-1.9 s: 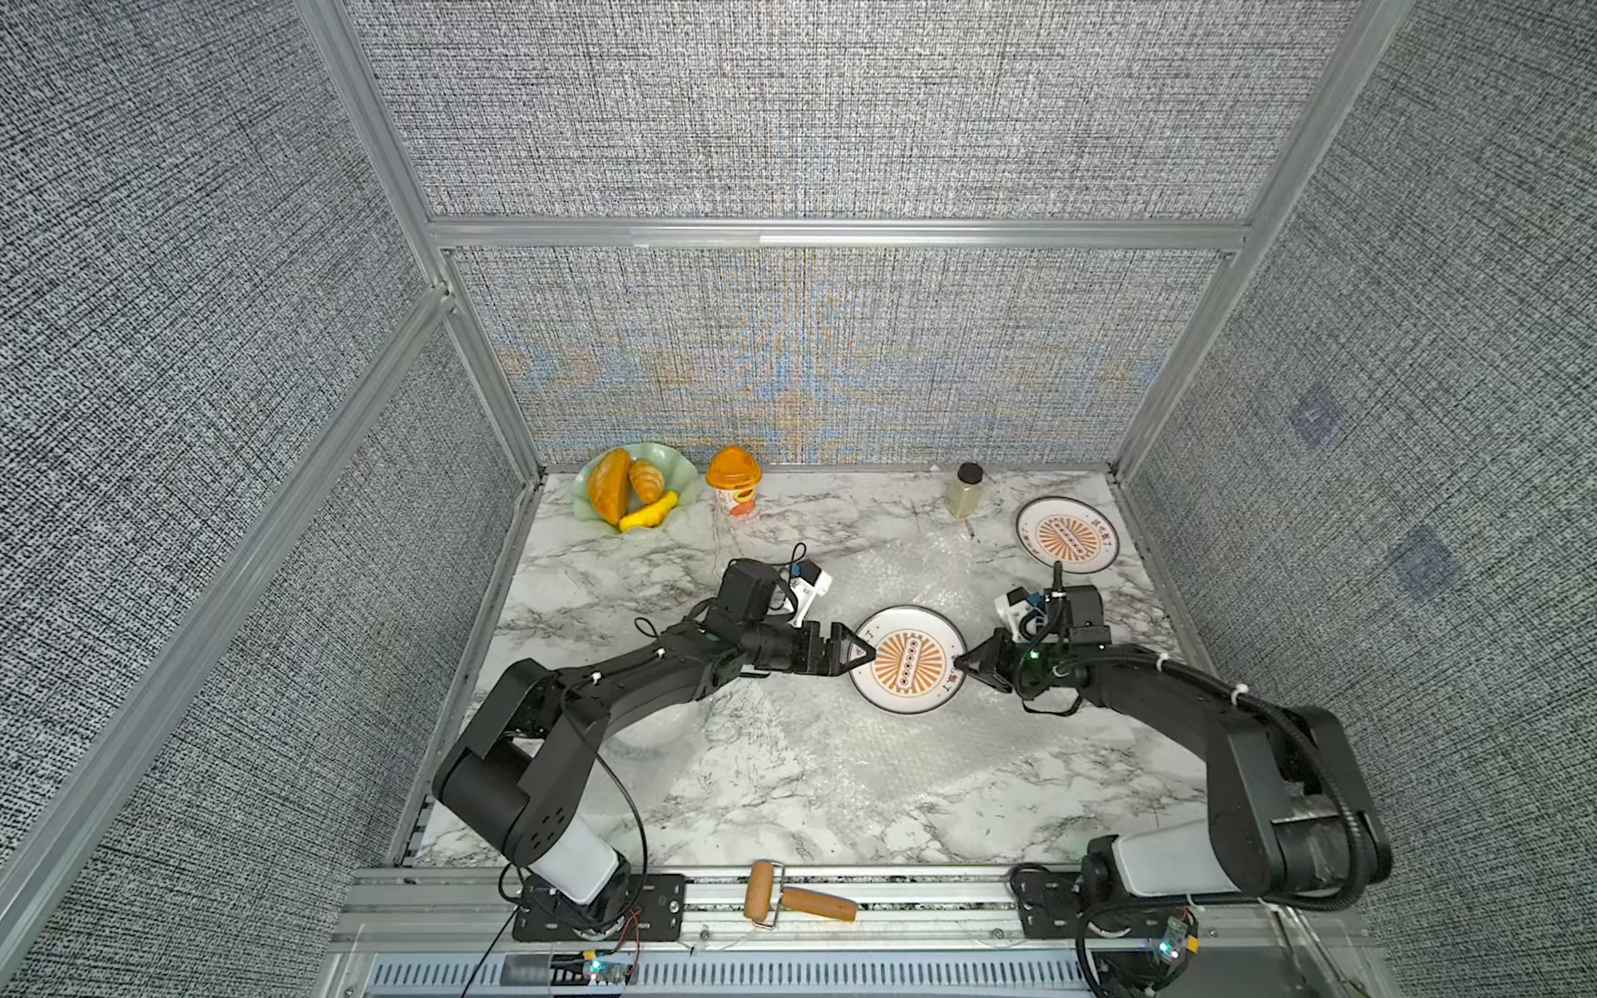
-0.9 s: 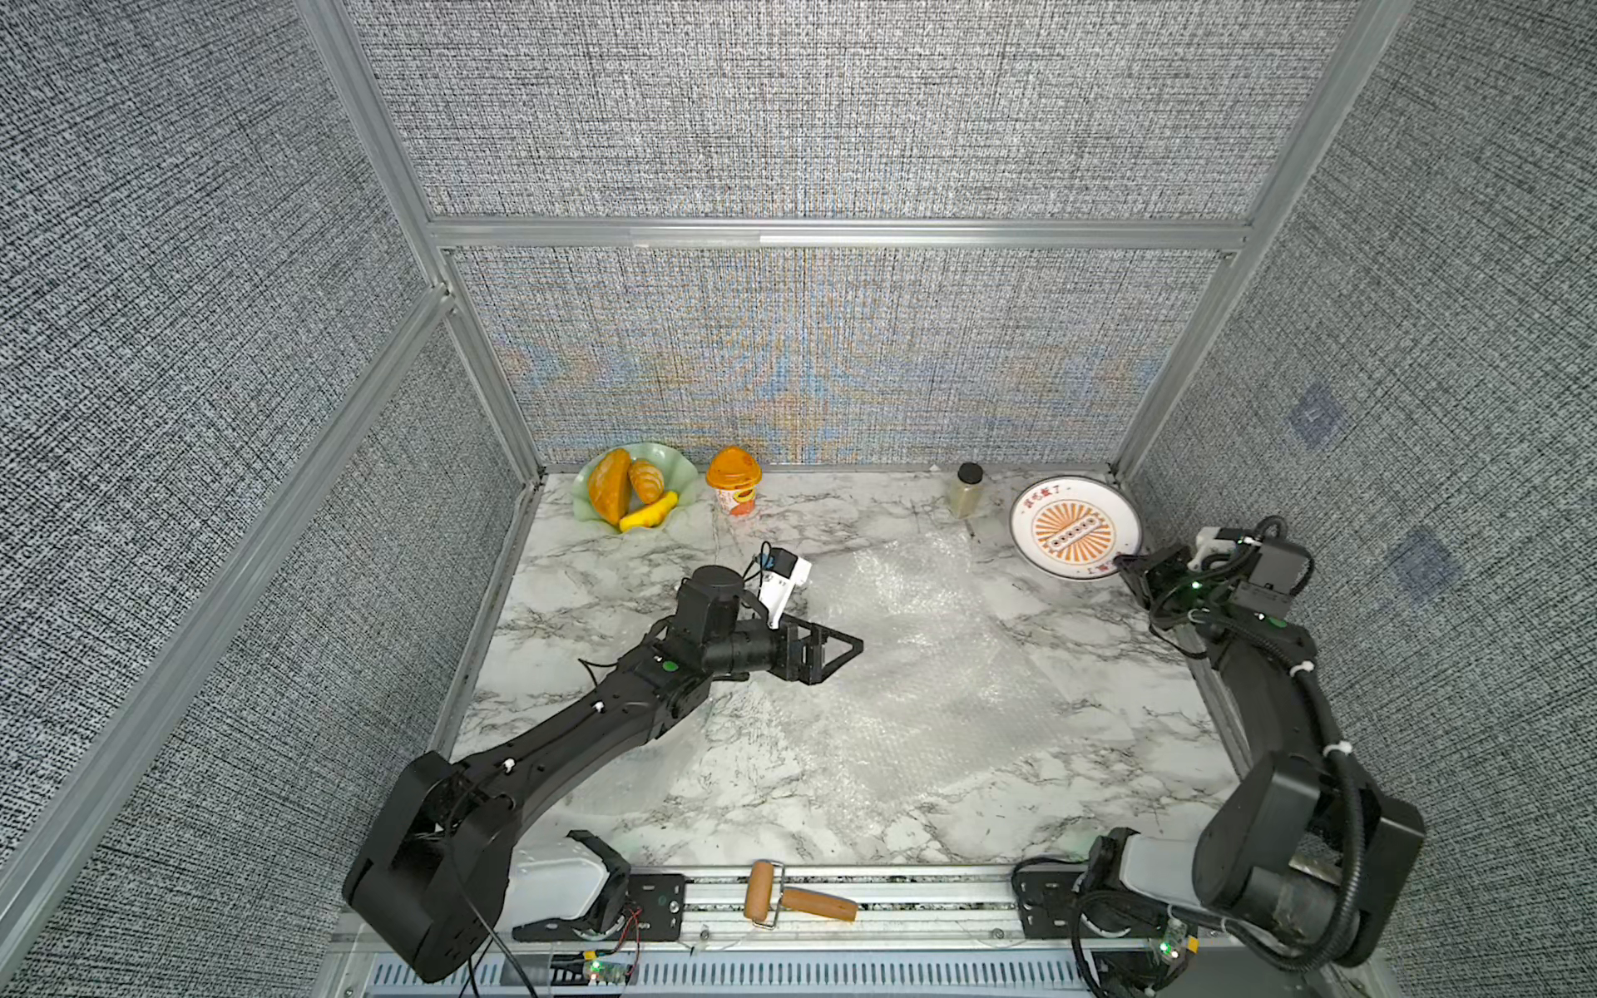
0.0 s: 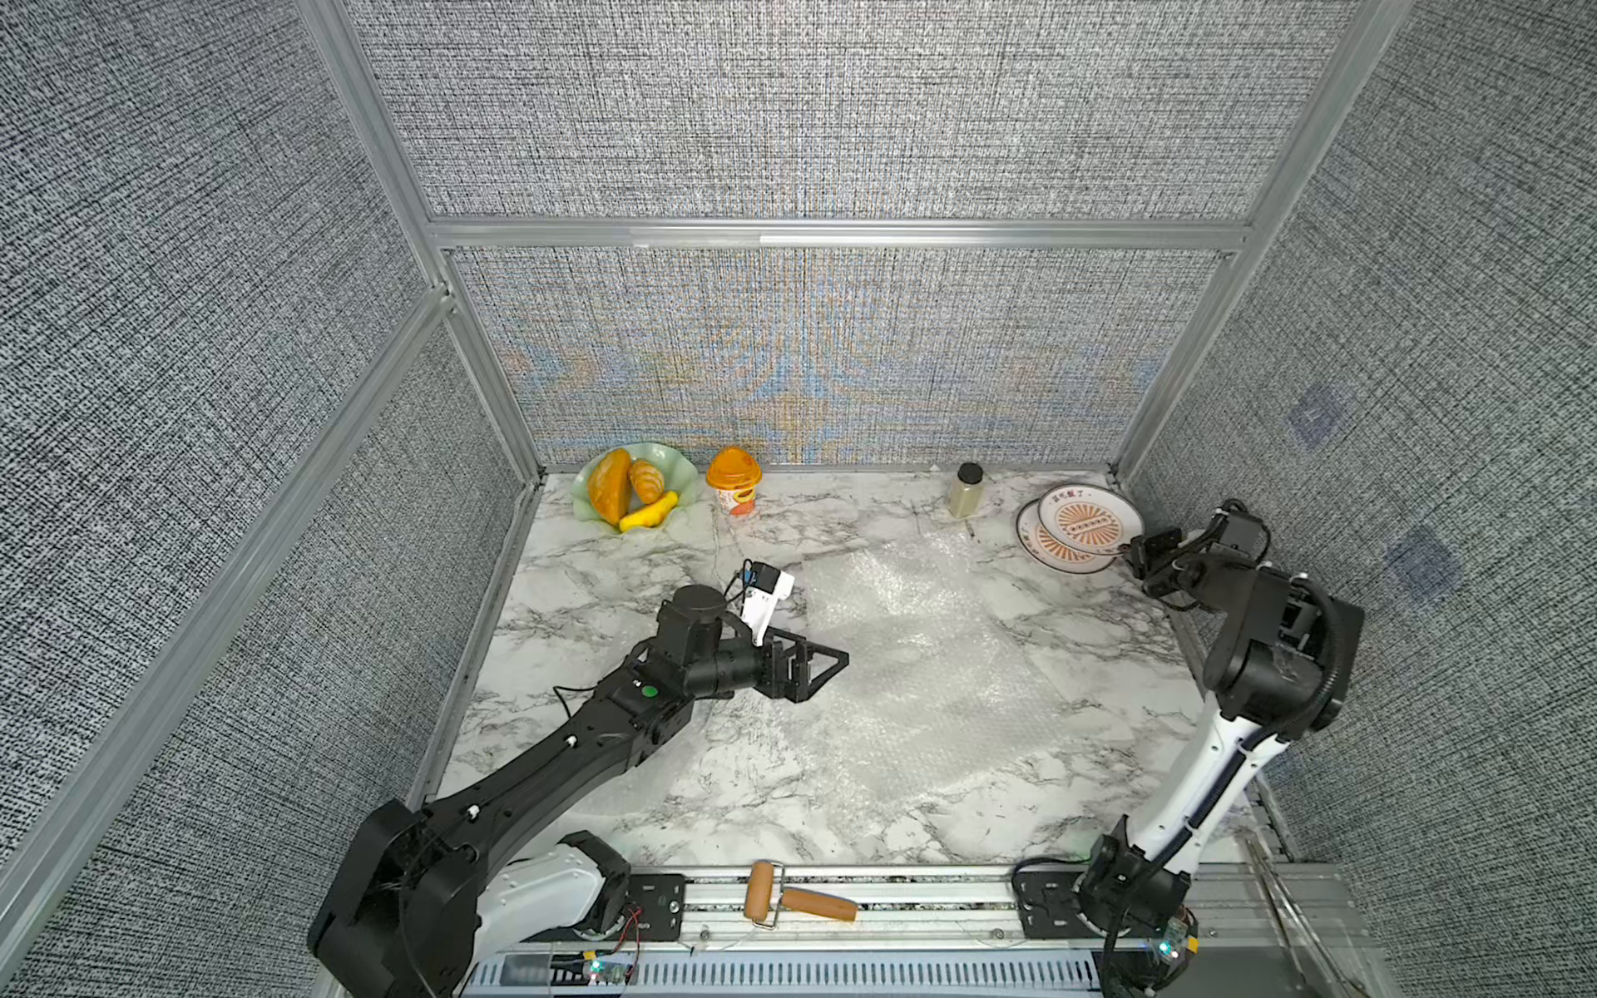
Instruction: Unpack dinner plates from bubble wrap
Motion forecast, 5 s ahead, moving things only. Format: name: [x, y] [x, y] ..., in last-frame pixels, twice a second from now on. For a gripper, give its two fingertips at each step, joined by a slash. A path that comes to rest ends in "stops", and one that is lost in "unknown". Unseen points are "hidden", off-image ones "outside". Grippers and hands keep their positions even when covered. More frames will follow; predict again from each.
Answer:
white plate with dark green rim: [651, 704] [651, 704] [651, 704] [651, 704] [651, 704] [651, 704] [651, 704] [651, 704] [651, 704] [673, 697] [704, 689]
clear bubble wrap sheet: [646, 714] [646, 714] [646, 714] [646, 714] [646, 714] [646, 714] [646, 714] [646, 714] [646, 714] [671, 706] [706, 696]
robot's left gripper: [806, 643]/[846, 659] [805, 643]/[846, 657] [806, 643]/[847, 657] [801, 644]/[844, 654] [787, 645]/[836, 650] [780, 644]/[831, 648] [726, 645]/[785, 639] [626, 652]/[680, 621] [573, 716]/[614, 665] [608, 713]/[640, 665] [650, 729]/[680, 687]
robot's right gripper: [1123, 546]/[1123, 548] [1108, 549]/[1108, 551] [1103, 548]/[1104, 552] [1104, 528]/[1112, 562] [1108, 531]/[1121, 568] [1100, 529]/[1115, 566] [1120, 530]/[1136, 573] [1090, 501]/[1110, 551] [975, 529]/[999, 567] [958, 553]/[983, 588] [954, 562]/[978, 597]

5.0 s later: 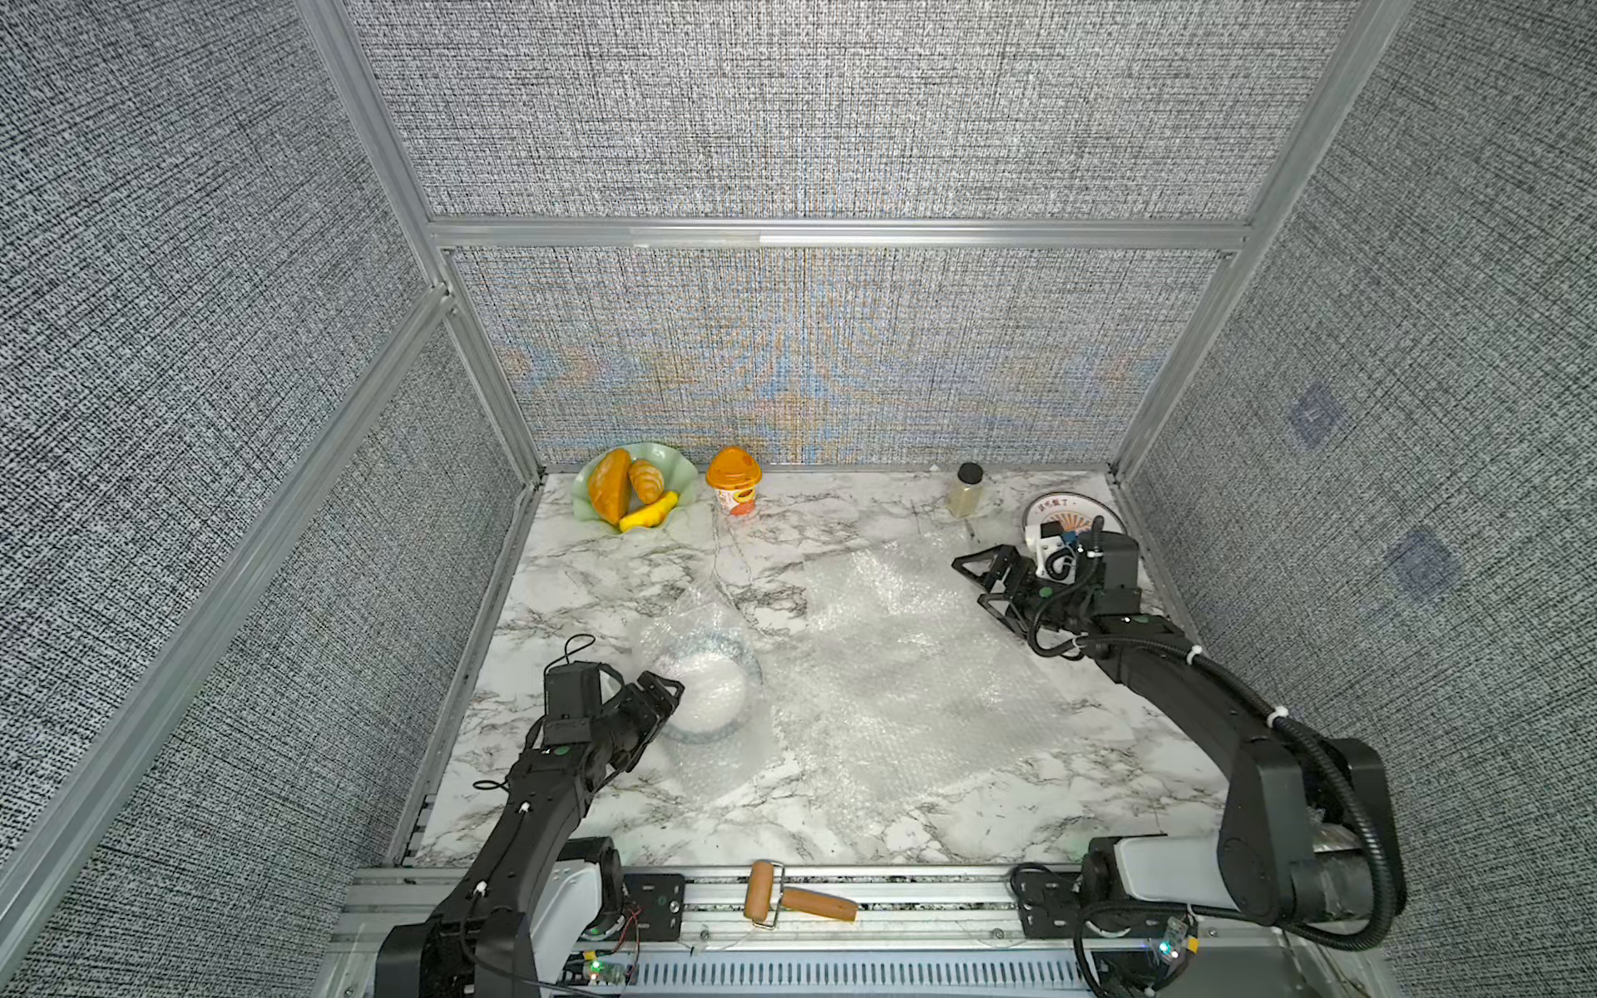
white plate with dark green rim: [704, 689] [705, 687] [709, 680] [709, 667] [697, 642] [752, 619] [843, 650] [874, 671] stops
clear bubble wrap sheet: [706, 696] [708, 694] [713, 687] [714, 674] [702, 650] [757, 630] [845, 656] [874, 675] stops
robot's left gripper: [653, 729]/[682, 688] [647, 712]/[667, 689] [659, 699]/[666, 692] [664, 684]/[667, 681] [640, 658]/[642, 656] [695, 615]/[697, 613] [796, 635]/[798, 634] [828, 654]/[830, 653] [826, 662]/[829, 661] [810, 654]/[834, 647] [796, 621]/[833, 624]
robot's right gripper: [955, 562]/[978, 597] [951, 569]/[975, 602] [900, 629]/[927, 653] [887, 633]/[915, 656] [884, 610]/[913, 632] [929, 583]/[957, 611] [955, 593]/[985, 624] [958, 621]/[999, 645] [942, 638]/[989, 657] stops

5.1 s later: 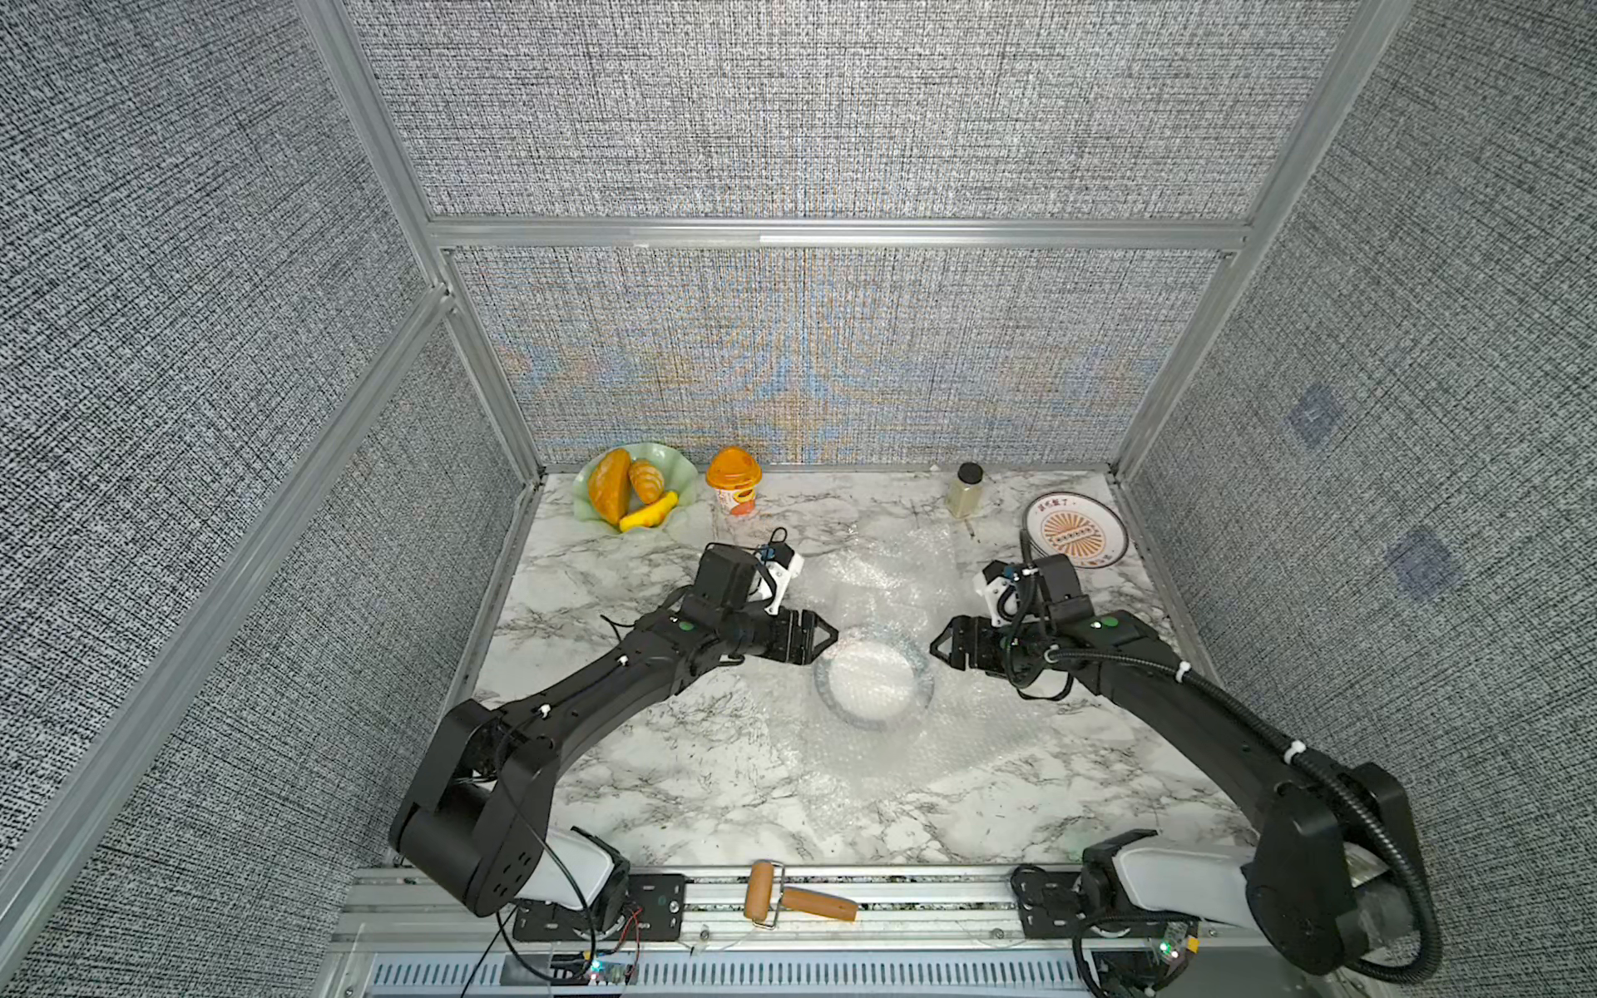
clear bubble wrap sheet: [873, 679] [873, 679] [873, 679] [874, 679] [881, 678] [892, 677] [904, 675] stops
robot's left gripper: [799, 629]/[836, 636] [846, 677]/[879, 687] [849, 688]/[880, 697] [851, 687]/[882, 695] [851, 686]/[881, 694] [850, 685]/[881, 693] [852, 684]/[882, 692] [851, 685]/[882, 693] [851, 685]/[882, 692] [858, 673]/[891, 682] [888, 709]/[926, 747]
robot's right gripper: [932, 649]/[972, 658] [907, 677]/[933, 677] [902, 693]/[923, 691] [915, 694]/[919, 693] [924, 682]/[926, 682] [953, 696]/[954, 696] [951, 705]/[953, 705] [971, 653]/[979, 655] [953, 686]/[959, 688] [954, 699]/[959, 701] [952, 699]/[957, 701]

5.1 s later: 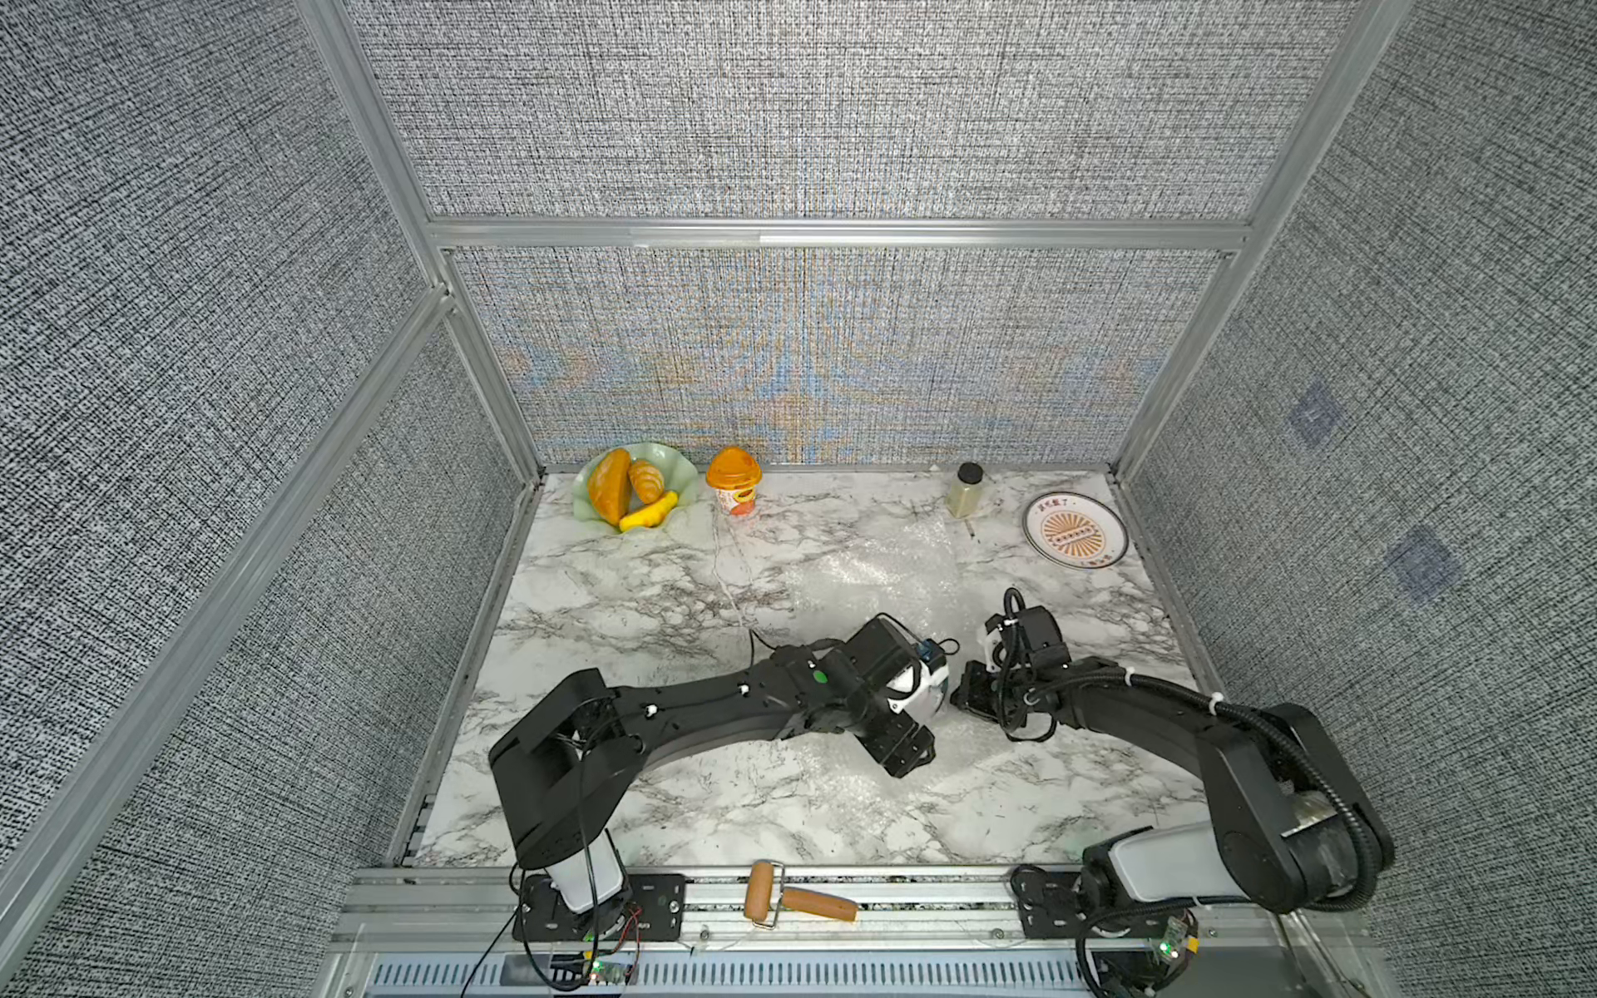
clear bubble wrap sheet: [911, 674] [909, 674] [906, 674] [887, 674] [870, 674] stops
robot's left gripper: [893, 715]/[931, 757] [903, 717]/[929, 746] [888, 677]/[890, 678] [793, 666]/[795, 666] [732, 726]/[735, 726] [714, 701]/[751, 696] [745, 623]/[791, 623] [812, 661]/[859, 657] [794, 683]/[838, 675] stops
robot's right gripper: [951, 699]/[956, 701] [951, 699]/[956, 701] [950, 699]/[955, 701] [949, 699]/[954, 701] [948, 698]/[953, 700] [950, 699]/[955, 701] [951, 696]/[956, 699] [952, 695]/[957, 698] [954, 681]/[959, 683] [945, 661]/[971, 672] [939, 669]/[955, 677]

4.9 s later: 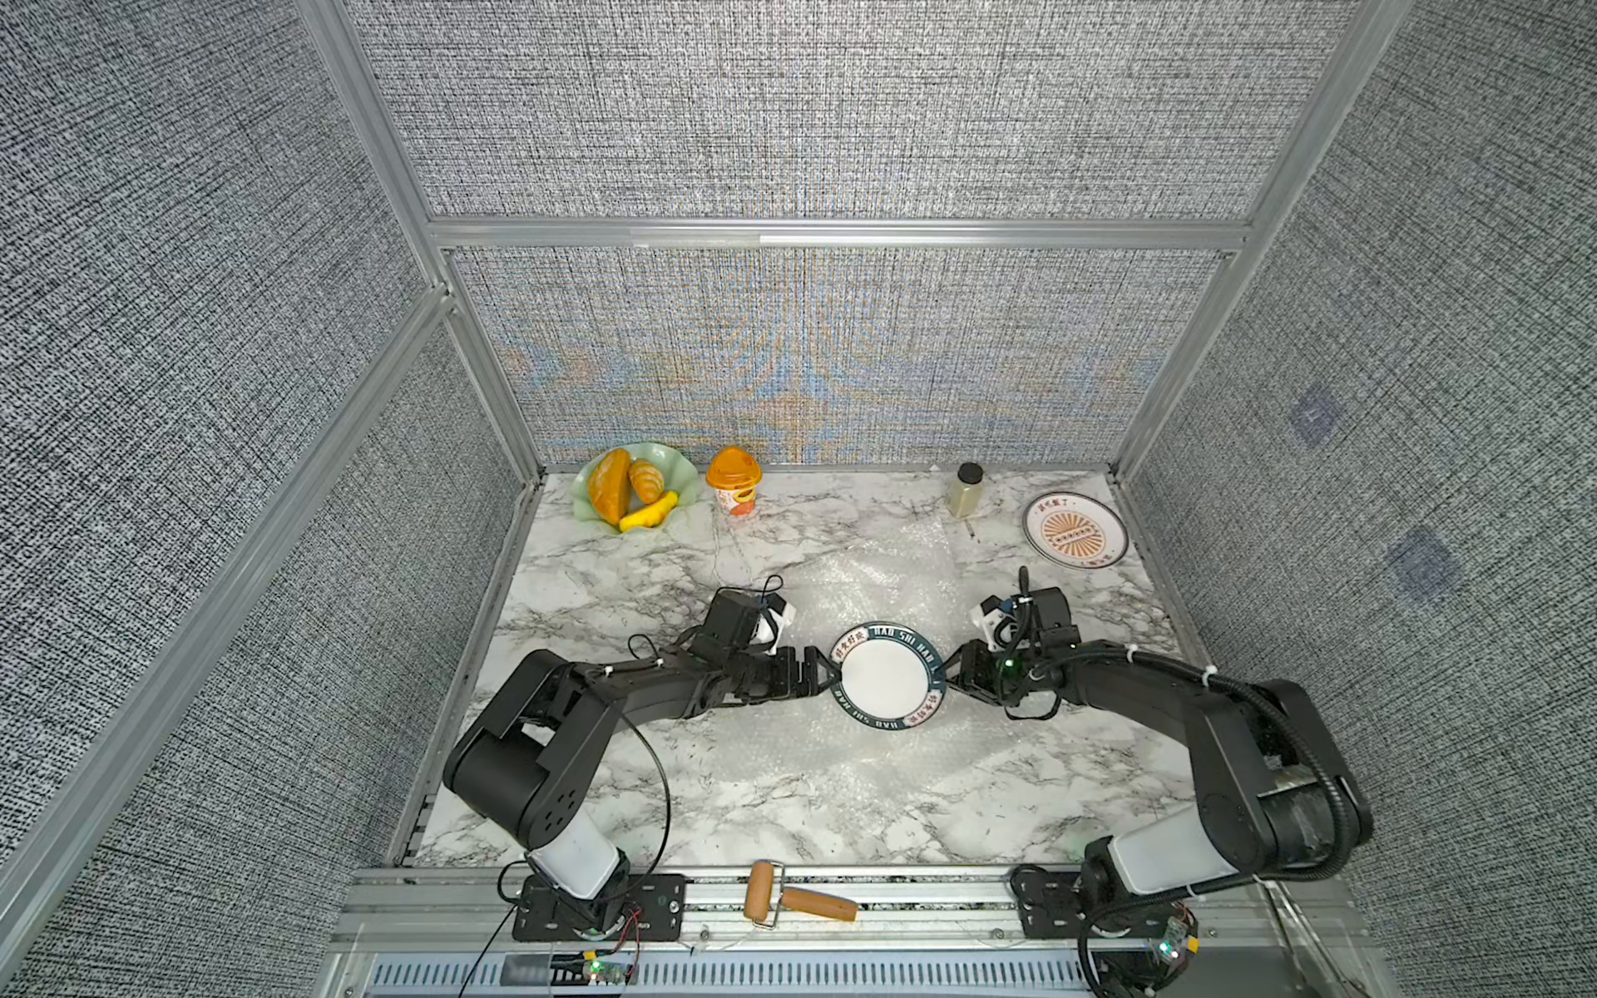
white plate with dark green rim: [886, 676] [886, 676] [886, 676] [905, 661] [934, 619] [1016, 544] [1110, 521] [1105, 523] [1088, 524] stops
robot's left gripper: [796, 685]/[840, 678] [797, 689]/[840, 681] [797, 689]/[840, 681] [796, 690]/[839, 682] [805, 679]/[846, 670] [822, 618]/[856, 621] [818, 632]/[849, 639] stops
robot's right gripper: [935, 674]/[950, 682] [934, 675]/[948, 682] [931, 677]/[938, 680] [947, 658]/[949, 659] [987, 622]/[989, 623] [1065, 563]/[1066, 564] [1163, 551]/[1163, 553] [1147, 545]/[1147, 547] [1129, 549]/[1129, 551] [1120, 554]/[1120, 556] [1115, 544]/[1119, 566]

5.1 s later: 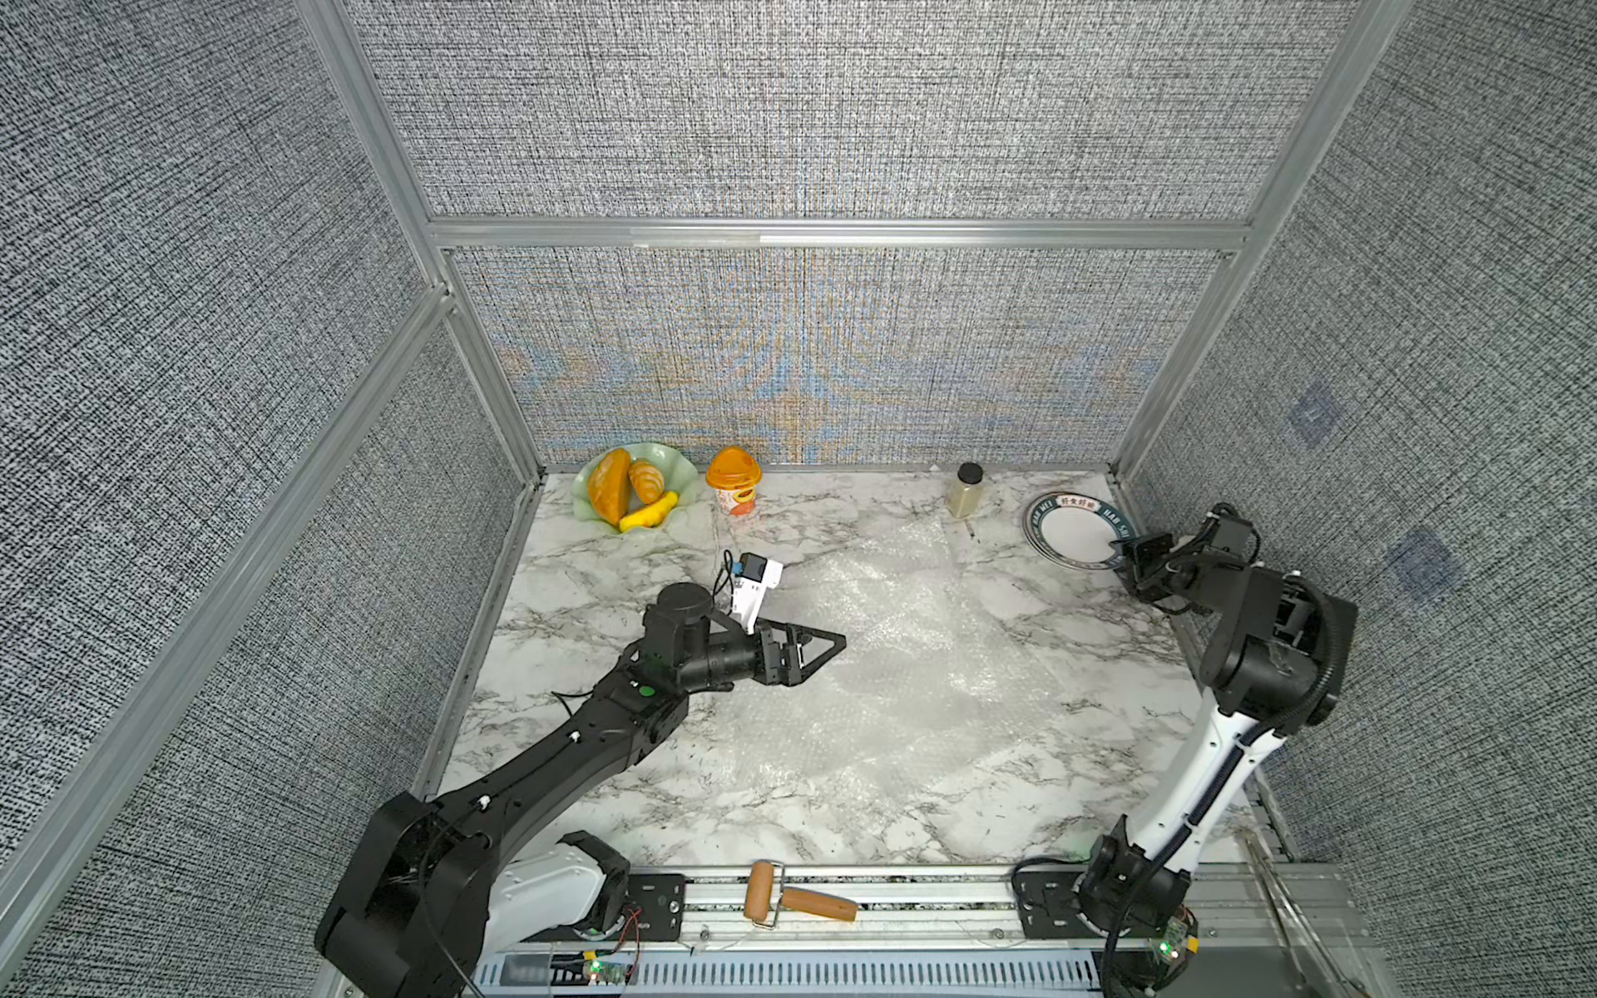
robot's left gripper: [811, 635]/[843, 641] [814, 632]/[846, 638] [813, 632]/[846, 639] [814, 629]/[847, 635] [796, 613]/[838, 618] [640, 600]/[704, 580] [539, 638]/[600, 597] [544, 646]/[610, 622] [565, 618]/[632, 606] stops
robot's right gripper: [1114, 543]/[1119, 567] [1120, 534]/[1128, 577] [1127, 538]/[1138, 591] [1145, 527]/[1157, 582] [1131, 504]/[1153, 553] [1111, 597]/[1155, 638] [1094, 616]/[1155, 643] [1057, 619]/[1117, 637] [1031, 595]/[1092, 601] stops

